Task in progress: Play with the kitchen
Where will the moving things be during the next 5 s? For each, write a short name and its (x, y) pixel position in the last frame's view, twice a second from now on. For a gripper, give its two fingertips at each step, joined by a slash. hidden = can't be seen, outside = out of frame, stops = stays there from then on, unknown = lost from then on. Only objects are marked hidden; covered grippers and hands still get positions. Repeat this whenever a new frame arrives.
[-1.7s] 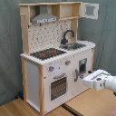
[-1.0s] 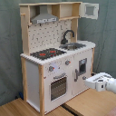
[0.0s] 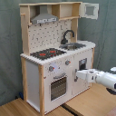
white robot gripper: (77, 72)/(84, 71) (75, 69)/(82, 71) (71, 69)/(78, 72) (68, 69)/(74, 73) (64, 68)/(70, 73) (61, 67)/(66, 74) (59, 67)/(64, 75) (57, 67)/(62, 76) (57, 67)/(61, 76) (53, 66)/(56, 75) (50, 65)/(55, 73)

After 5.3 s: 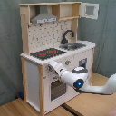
white robot gripper: (50, 66)/(54, 73) (50, 67)/(53, 72) (50, 68)/(53, 70) (50, 68)/(53, 70) (50, 68)/(53, 69) (50, 69)/(54, 68) (50, 69)/(54, 68) (50, 69)/(54, 68) (49, 70)/(55, 67) (47, 70)/(56, 67) (47, 70)/(56, 68)

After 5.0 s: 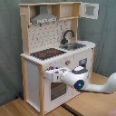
white robot gripper: (47, 70)/(56, 68) (50, 71)/(59, 70) (54, 72)/(63, 71) (56, 64)/(65, 66) (61, 55)/(68, 59) (65, 50)/(72, 56) (71, 44)/(76, 52) (79, 38)/(84, 47) (88, 33)/(92, 42) (96, 29)/(100, 39) (103, 24)/(107, 34)

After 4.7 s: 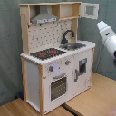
white robot gripper: (98, 28)/(102, 38) (106, 22)/(109, 31) (110, 19)/(112, 29) (111, 18)/(112, 29) (112, 17)/(113, 29) (110, 15)/(111, 27) (109, 12)/(111, 24) (109, 10)/(110, 22) (109, 9)/(110, 21) (112, 7)/(112, 19) (112, 7)/(112, 19)

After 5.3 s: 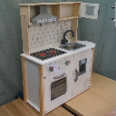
white microwave door with window: (89, 11) (89, 11) (89, 11) (89, 11) (89, 11) (89, 11) (88, 11) (84, 11) (81, 11) (78, 11) (74, 11)
white robot gripper: (112, 7)/(112, 19) (109, 5)/(109, 17) (106, 3)/(106, 15) (104, 2)/(104, 13) (101, 3)/(101, 14) (99, 4)/(99, 16) (95, 8)/(96, 15) (89, 11)/(90, 14) (84, 11)/(85, 13) (79, 10)/(79, 12) (74, 10)/(75, 12)

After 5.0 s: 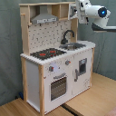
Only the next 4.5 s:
white microwave door with window: (74, 11) (73, 11) (72, 11) (71, 11) (70, 11) stops
white robot gripper: (74, 10)/(75, 12) (72, 10)/(72, 12) (69, 10)/(69, 12) (67, 9)/(67, 12) (66, 9)/(66, 11) (65, 8)/(65, 11) (66, 7)/(66, 10) (68, 8)/(69, 11) (71, 10)/(72, 12) (73, 11)/(73, 13)

